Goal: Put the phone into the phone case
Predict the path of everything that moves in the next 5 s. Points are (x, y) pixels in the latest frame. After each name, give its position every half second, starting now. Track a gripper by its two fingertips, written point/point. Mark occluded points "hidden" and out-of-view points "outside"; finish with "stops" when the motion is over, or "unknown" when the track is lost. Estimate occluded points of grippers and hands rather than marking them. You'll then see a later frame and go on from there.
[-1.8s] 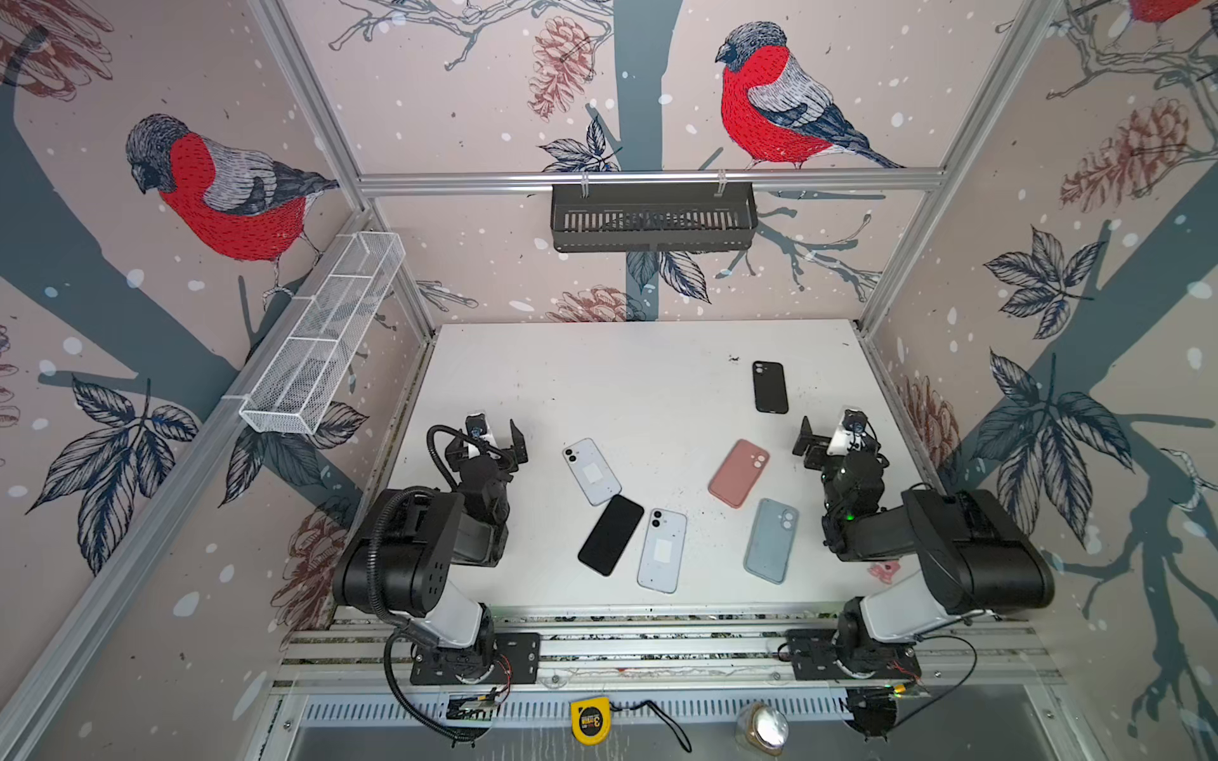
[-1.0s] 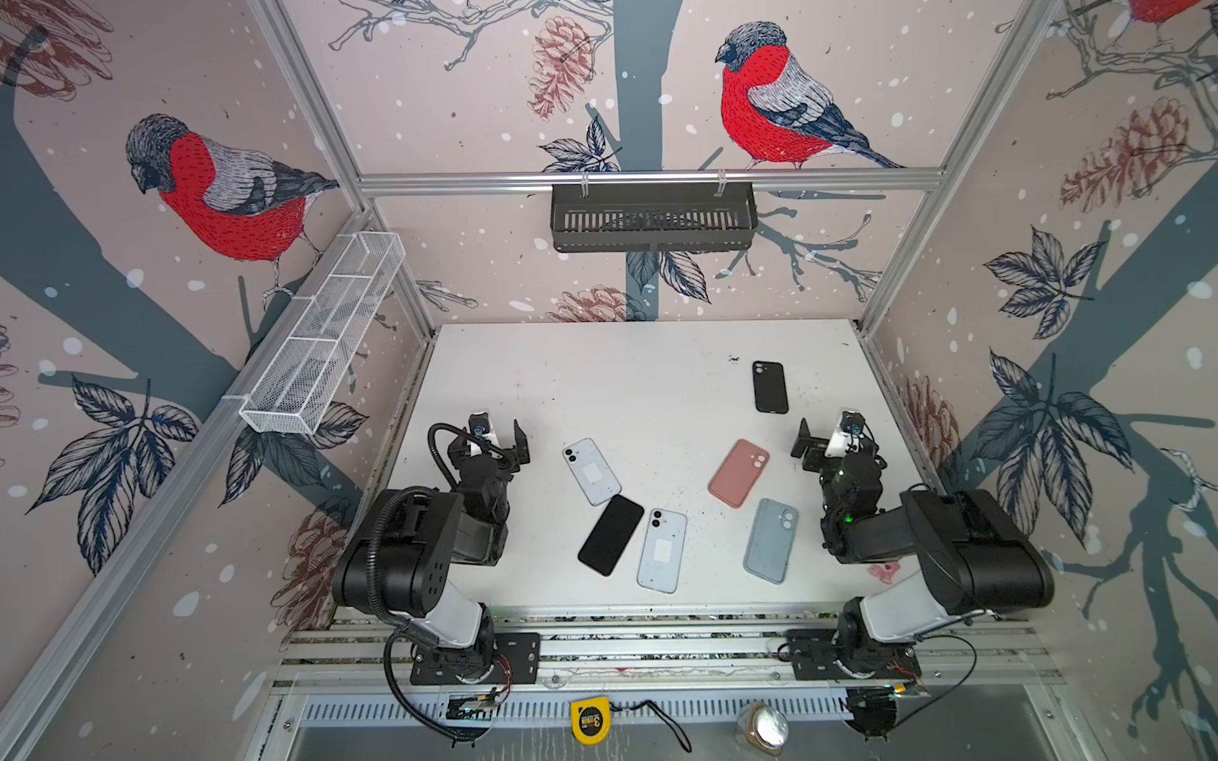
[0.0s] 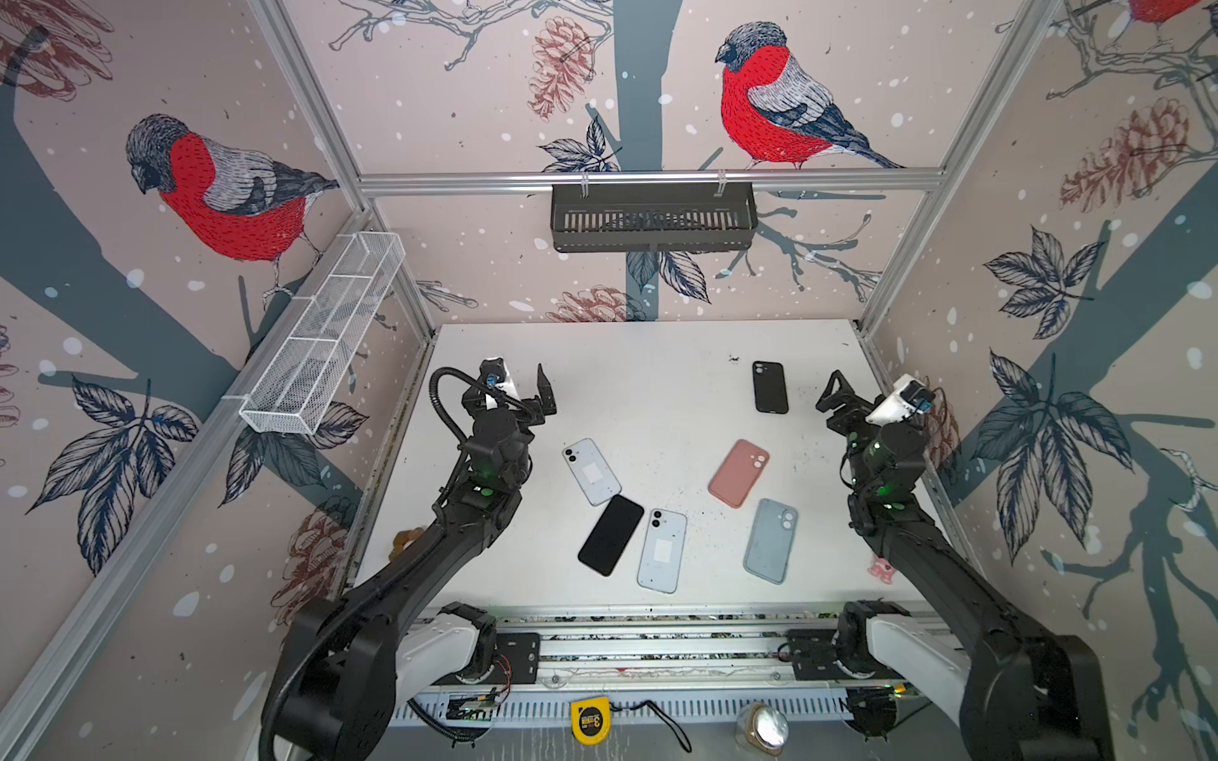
light blue phone: (662, 550) (662, 550) (662, 550) (662, 550) (662, 550) (662, 550) (662, 550) (669, 550) (669, 536) (647, 477) (636, 463)
pink phone case: (738, 472) (738, 472) (736, 472) (721, 470) (697, 460) stops
robot's left gripper: (487, 374)/(538, 366) (539, 461)/(579, 458) (548, 482)/(584, 480) (539, 478)/(582, 479) stops
robot's right gripper: (837, 374)/(877, 396) (741, 432)/(779, 443) (751, 467)/(766, 471) (748, 465)/(748, 465) (707, 442)/(708, 442) (661, 475)/(703, 462) (640, 539)/(689, 542) (648, 547)/(693, 551) (659, 533)/(693, 533) (687, 451)/(715, 447) (634, 472)/(671, 450)

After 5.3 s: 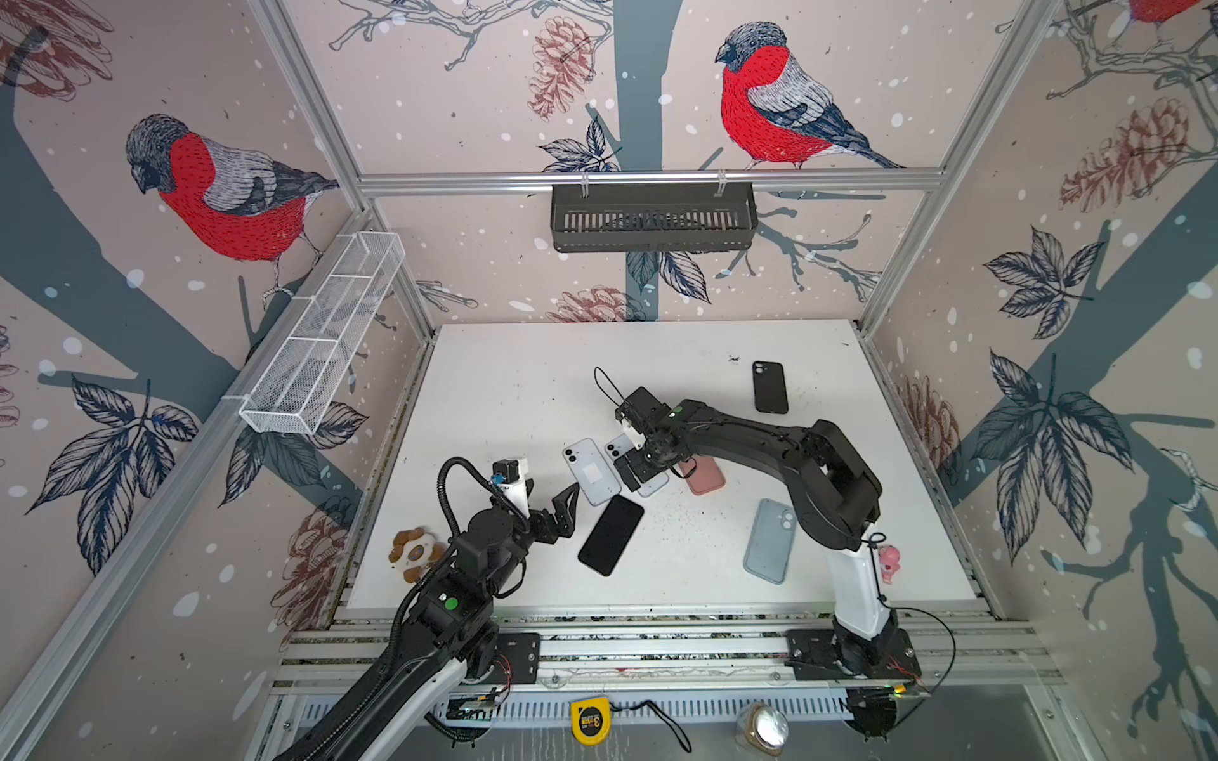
light blue phone: (638, 464) (638, 464) (676, 451) (704, 459) (698, 452) (696, 450) (701, 454) (702, 456) (698, 462) (681, 476) (665, 500)
robot's left gripper: (533, 481)/(576, 485) (533, 481)/(576, 485) (533, 480)/(576, 484) (533, 481)/(576, 485) (533, 480)/(575, 485) (537, 483)/(579, 488) (536, 482)/(578, 487) (537, 482)/(578, 487) (537, 482)/(578, 487) (531, 481)/(573, 482) (605, 476)/(623, 475)
robot's right gripper: (624, 480)/(659, 457) (631, 482)/(656, 465) (663, 462)/(691, 449) (693, 475)/(722, 464) (692, 465)/(719, 450) (693, 466)/(717, 446) (698, 472)/(721, 453) (692, 471)/(721, 446) (692, 469)/(719, 449) (691, 454)/(717, 436) (661, 520)/(684, 490)

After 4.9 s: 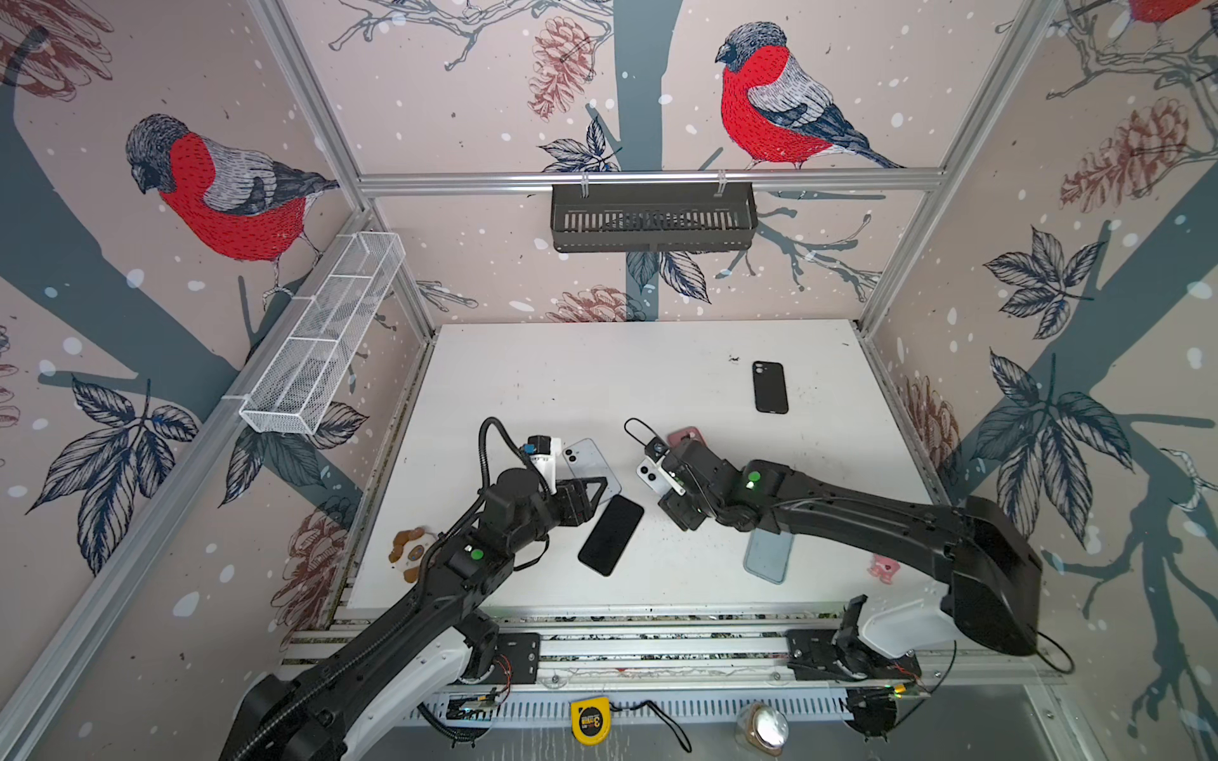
light blue phone: (670, 491) (653, 521) (655, 519) (653, 515) (653, 483) (630, 453) (615, 502) (652, 522) (668, 523) (675, 517) (711, 484)
robot's left gripper: (584, 481)/(606, 480) (630, 482)/(643, 481) (628, 486)/(643, 485) (639, 488)/(644, 488) (641, 453)/(644, 453) (637, 431)/(640, 435) (642, 497)/(643, 504) (647, 546)/(646, 550) (667, 554)/(665, 556) (669, 553)/(668, 555) (681, 503)/(682, 558)
robot's right gripper: (667, 502)/(691, 475) (650, 541)/(671, 507) (651, 535)/(673, 501) (646, 533)/(669, 499) (660, 514)/(696, 471) (736, 436)/(772, 435) (715, 467)/(735, 465) (712, 480)/(713, 483) (696, 495)/(695, 497) (692, 494)/(690, 495) (728, 440)/(728, 440)

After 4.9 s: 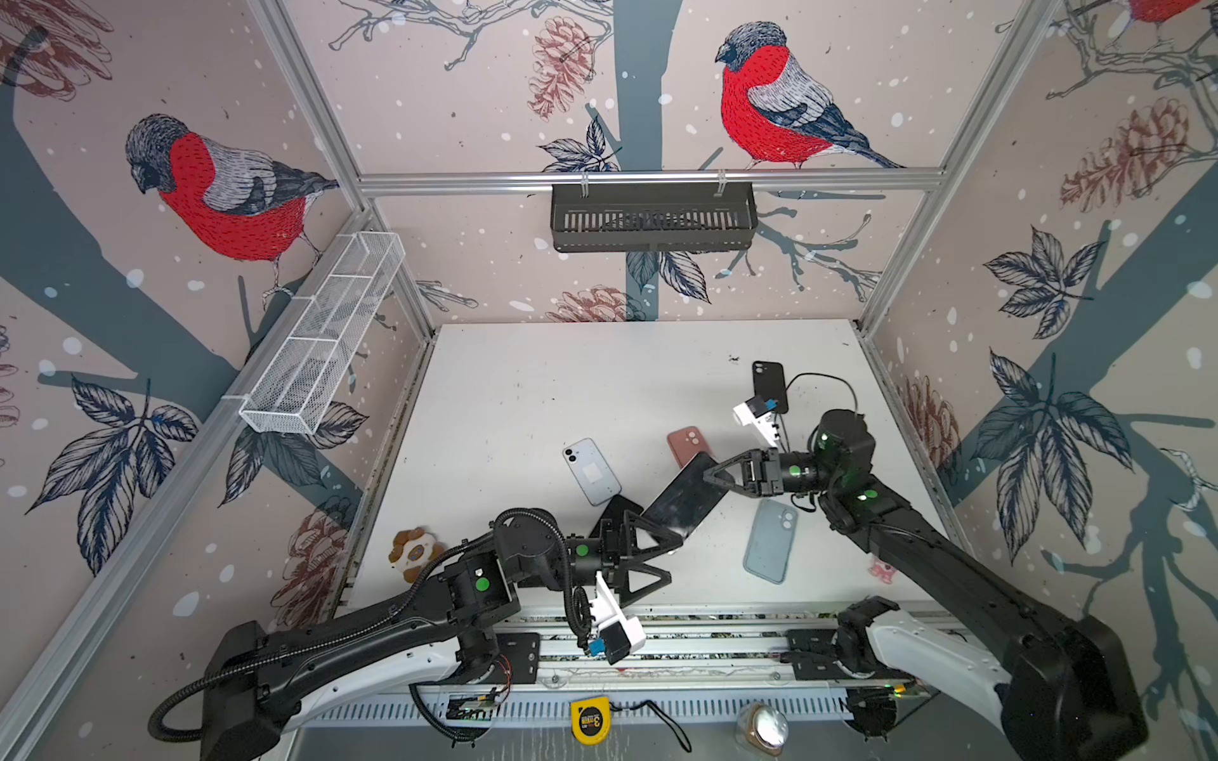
light blue phone: (685, 500) (813, 417) (814, 429) (814, 442) (787, 451) (748, 445) (724, 449) (712, 463) (708, 468) (697, 466) (693, 465)
robot's left gripper: (681, 540)/(672, 575) (688, 387)/(695, 395) (680, 417)/(688, 422) (675, 434)/(676, 435) (639, 459)/(640, 459) (635, 442)/(668, 443) (632, 428)/(659, 428) (646, 464)/(664, 464) (655, 471)/(673, 470) stops
robot's right gripper: (705, 473)/(705, 473) (834, 412)/(837, 413) (840, 432)/(843, 434) (834, 435)/(837, 437) (806, 443)/(808, 444) (767, 435)/(769, 436) (744, 442)/(746, 444) (731, 457)/(732, 459) (729, 464)/(730, 466) (716, 463)/(717, 465) (713, 460)/(716, 465)

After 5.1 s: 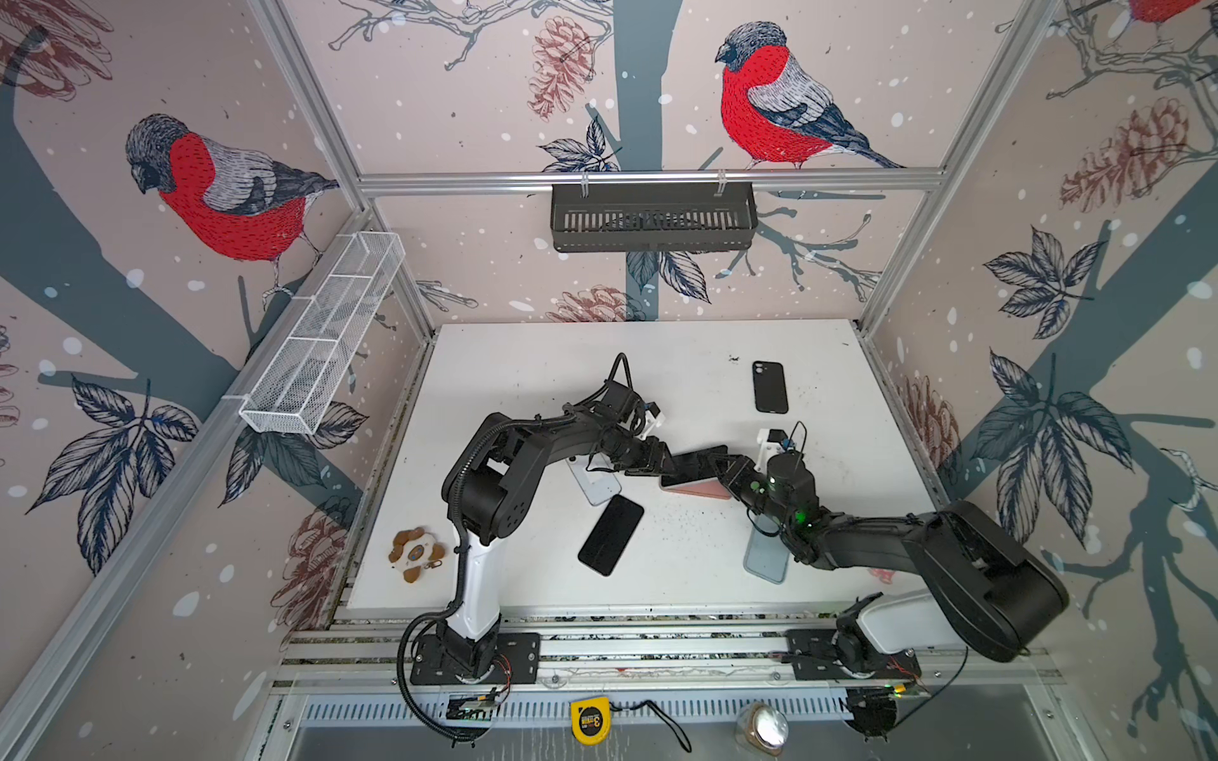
robot's right gripper: (710, 456)/(715, 461) (701, 458)/(721, 465) (702, 463)/(724, 466) (712, 462)/(734, 462) (711, 475)/(730, 475) stops

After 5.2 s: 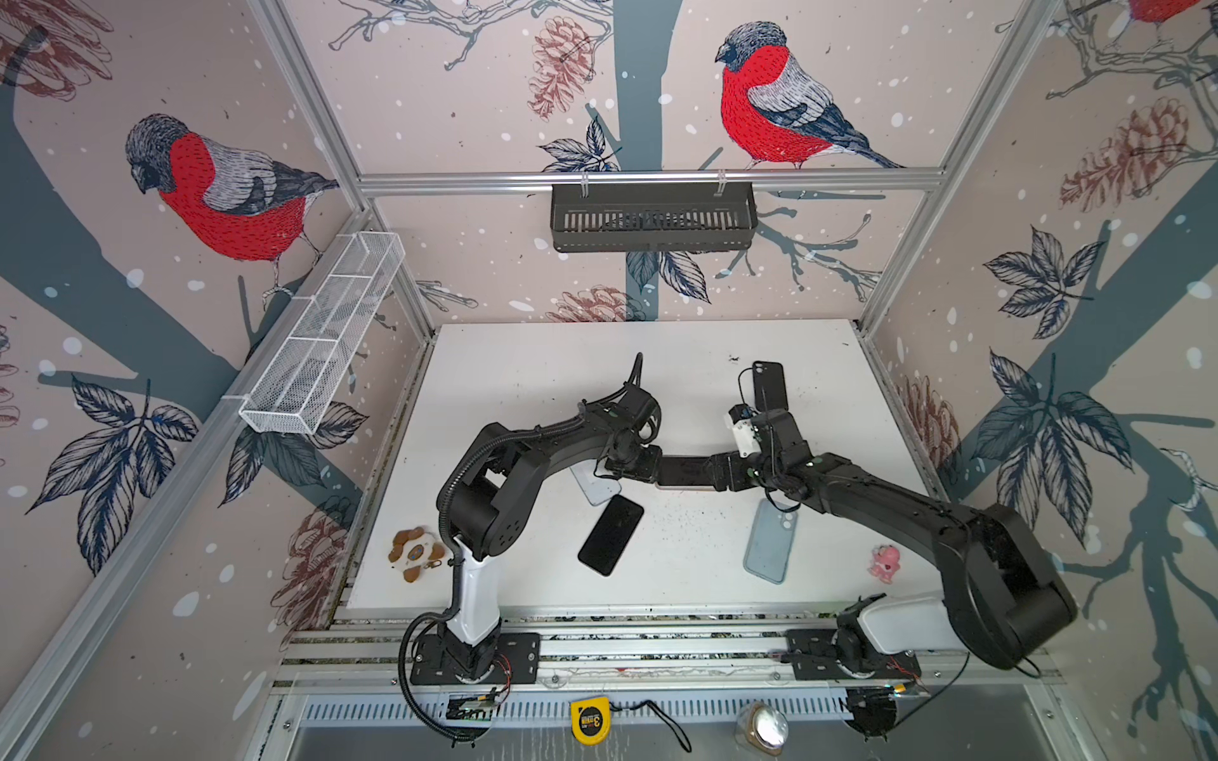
robot's left gripper: (641, 473)/(659, 477) (635, 495)/(652, 498) (636, 496)/(647, 499) (643, 485)/(654, 489) (650, 481)/(662, 484) (649, 483)/(661, 487) (652, 468)/(663, 472) (621, 447)/(634, 448) (608, 437)/(620, 438) (600, 425)/(613, 427) (599, 425)/(611, 427)
robot's right gripper: (703, 469)/(736, 462) (713, 442)/(742, 446) (705, 464)/(726, 470) (698, 492)/(716, 501) (723, 466)/(743, 475) (729, 469)/(750, 477) (727, 474)/(748, 483) (690, 436)/(724, 437) (679, 472)/(708, 473) (658, 460)/(692, 449) (651, 467)/(683, 449)

